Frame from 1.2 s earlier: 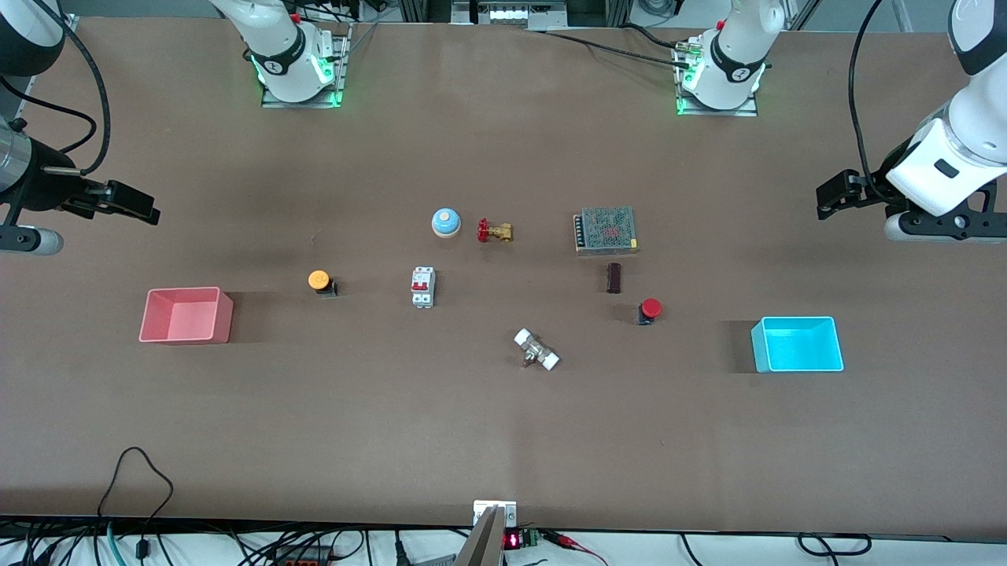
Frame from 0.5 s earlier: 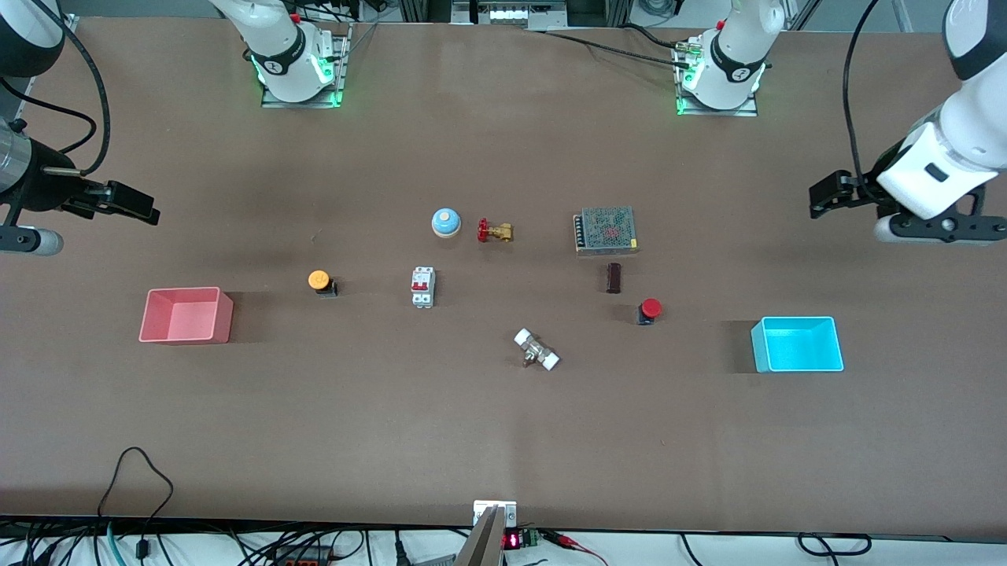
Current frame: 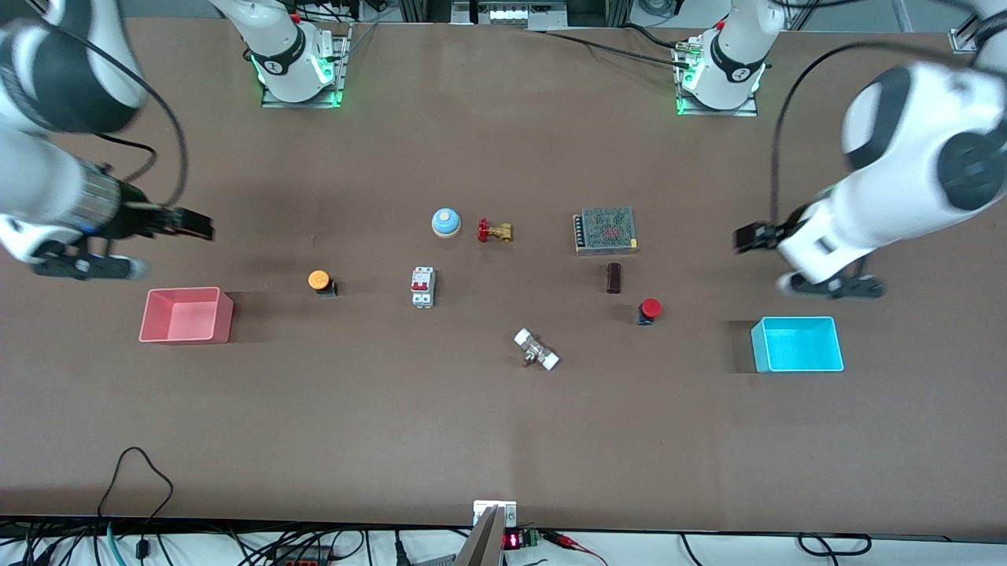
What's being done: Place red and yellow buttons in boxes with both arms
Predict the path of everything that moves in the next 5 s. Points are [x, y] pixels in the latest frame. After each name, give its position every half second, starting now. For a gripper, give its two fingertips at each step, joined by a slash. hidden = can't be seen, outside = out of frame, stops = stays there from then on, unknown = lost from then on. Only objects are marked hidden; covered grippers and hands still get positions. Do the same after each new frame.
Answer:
red push button: [648, 311] hidden hidden hidden hidden hidden hidden hidden hidden hidden [798, 344]
robot's left gripper: [739, 248]/[792, 252] [643, 297]/[689, 298] [619, 311]/[662, 311] [619, 315]/[659, 315] [632, 317]/[649, 316] [678, 322]/[696, 322] [796, 339]/[816, 338] [791, 353]/[809, 353] [782, 345]/[801, 345] [777, 346]/[821, 346] [809, 312]/[864, 314]
robot's right gripper: [156, 233]/[209, 235] [238, 264]/[285, 264] [271, 281]/[315, 279] [291, 284]/[333, 281] [299, 290]/[340, 286] [310, 289]/[340, 285] [317, 289]/[335, 286] [236, 296]/[258, 295] [141, 296]/[163, 295] [168, 321]/[188, 320] [182, 322]/[202, 321]

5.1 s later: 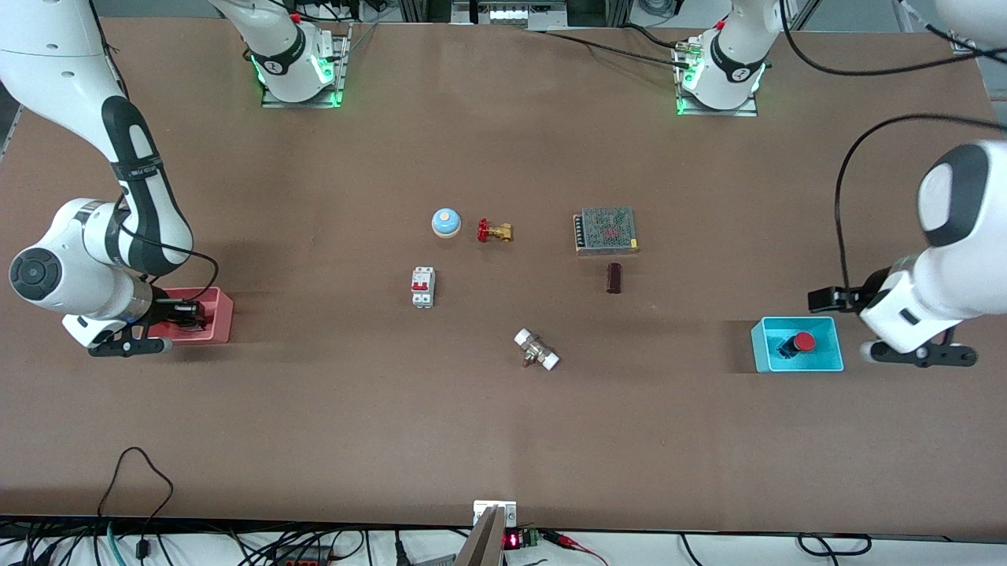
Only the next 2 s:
robot's left gripper: [814, 307]/[870, 309] [840, 259]/[905, 262] [834, 227]/[899, 229] [829, 216]/[892, 217] [826, 214]/[889, 216]
robot's right gripper: [183, 322]/[202, 321] [179, 325]/[208, 323] [151, 324]/[196, 321] [101, 256]/[156, 250] [88, 209]/[148, 206]

